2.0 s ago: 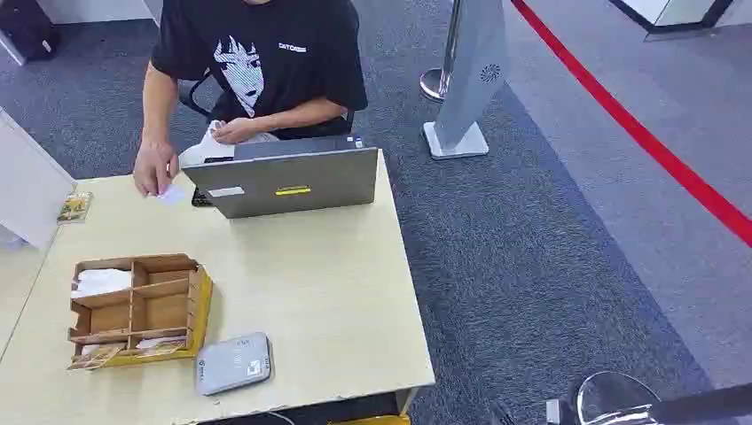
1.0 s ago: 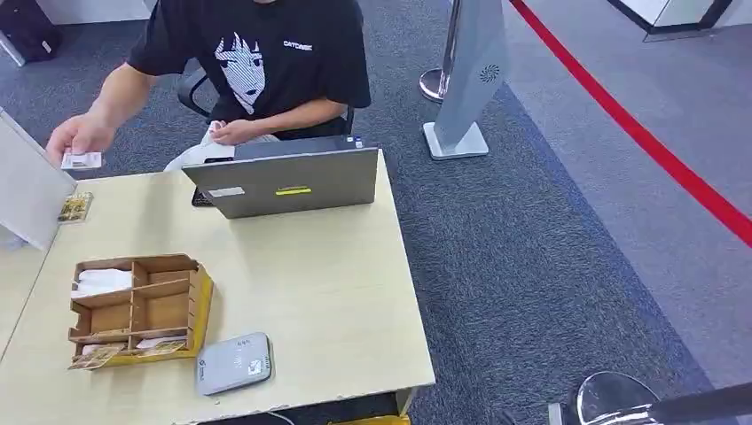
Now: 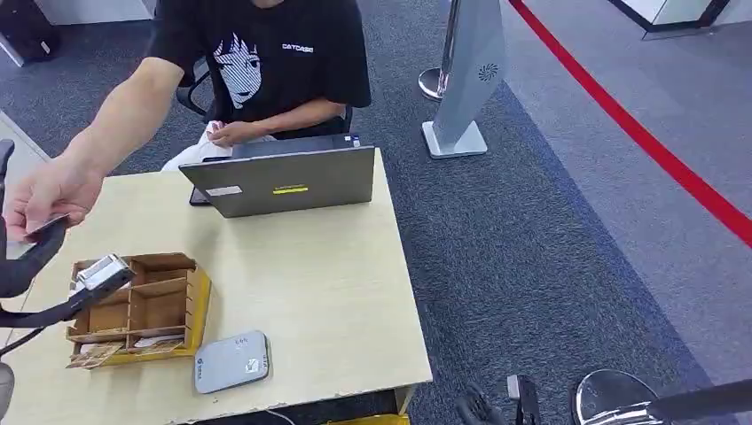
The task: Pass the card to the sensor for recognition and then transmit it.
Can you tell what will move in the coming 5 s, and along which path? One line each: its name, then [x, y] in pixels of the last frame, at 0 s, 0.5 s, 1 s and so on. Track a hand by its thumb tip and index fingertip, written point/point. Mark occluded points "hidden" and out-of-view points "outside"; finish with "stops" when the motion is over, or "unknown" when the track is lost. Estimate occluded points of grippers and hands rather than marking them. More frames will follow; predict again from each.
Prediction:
white ID card: [47, 224] [32, 201] [71, 232] [158, 306] [191, 336] [218, 351] [223, 365] [208, 338] [169, 235] [117, 169] [128, 194]
left robot hand: [61, 222]/[8, 143] [35, 207]/[21, 174] [66, 241]/[62, 228] [156, 311]/[149, 299] [192, 340]/[187, 326] [221, 355]/[216, 339] [224, 368]/[220, 351] [220, 339]/[219, 322] [165, 257]/[155, 235] [113, 241]/[77, 193] [112, 282]/[61, 209]
right robot hand: [470, 385]/[461, 406] [466, 385]/[456, 409] [470, 391]/[459, 413] [475, 393]/[463, 411] [474, 387]/[463, 404] [474, 382]/[462, 401] [472, 381]/[459, 399] [469, 379]/[455, 399] [458, 382]/[449, 404] stops
human hand on the left: [33, 225]/[14, 236] [15, 193]/[10, 204] [49, 180]/[53, 193] [121, 185]/[110, 189] [126, 187]/[116, 190] [129, 188]/[118, 191] [130, 189]/[120, 191] [129, 178]/[120, 184] [134, 171]/[120, 212] [109, 150]/[86, 166] [126, 183]/[117, 187]

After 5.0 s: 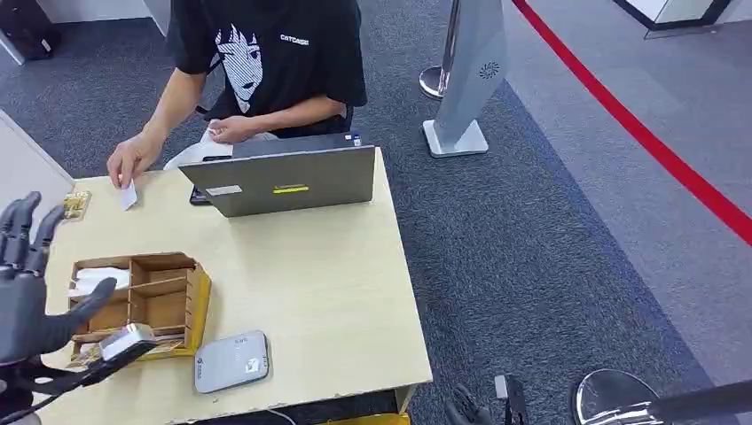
yellow card in clear sleeve: [160, 348] [160, 348] hidden hidden [160, 348] [160, 348] [160, 348] [160, 348] [128, 302] [87, 246] [56, 171]
left robot hand: [112, 282]/[61, 209] [188, 373]/[193, 305] [189, 394]/[195, 323] [157, 388]/[156, 315] [125, 382]/[116, 308] [143, 374]/[130, 302] [155, 367]/[142, 296] [161, 359]/[156, 319] [132, 309]/[129, 285] [95, 248]/[93, 235] [51, 191]/[42, 170]
human hand on the left: [126, 183]/[117, 187] [132, 183]/[125, 189] [159, 191]/[150, 195] [159, 191]/[151, 195] [160, 191]/[152, 195] [161, 191]/[153, 195] [161, 191]/[153, 195] [155, 200]/[116, 214] [122, 207]/[89, 222] [82, 214]/[66, 227] [51, 160]/[33, 168]

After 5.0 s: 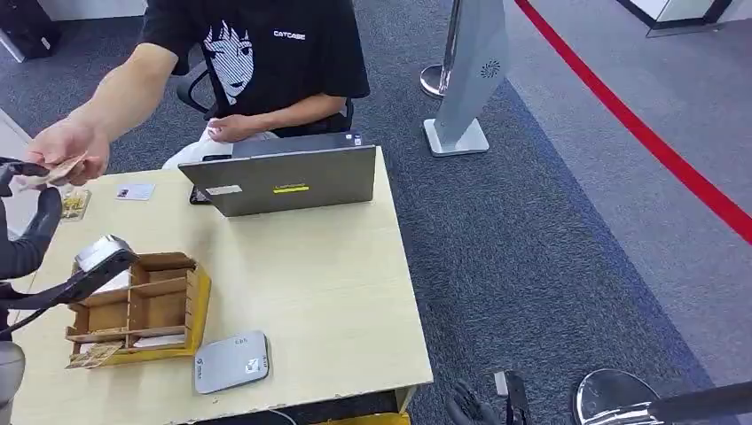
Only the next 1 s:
yellow card in clear sleeve: [56, 171] [69, 186] [68, 209]
left robot hand: [51, 191]/[42, 170] [69, 236]/[1, 157] outside
right robot hand: [458, 383]/[449, 404] [461, 385]/[450, 405] [476, 396]/[466, 416]
human hand on the left: [51, 160]/[33, 168] [73, 175]/[65, 184] [85, 202]/[67, 202]

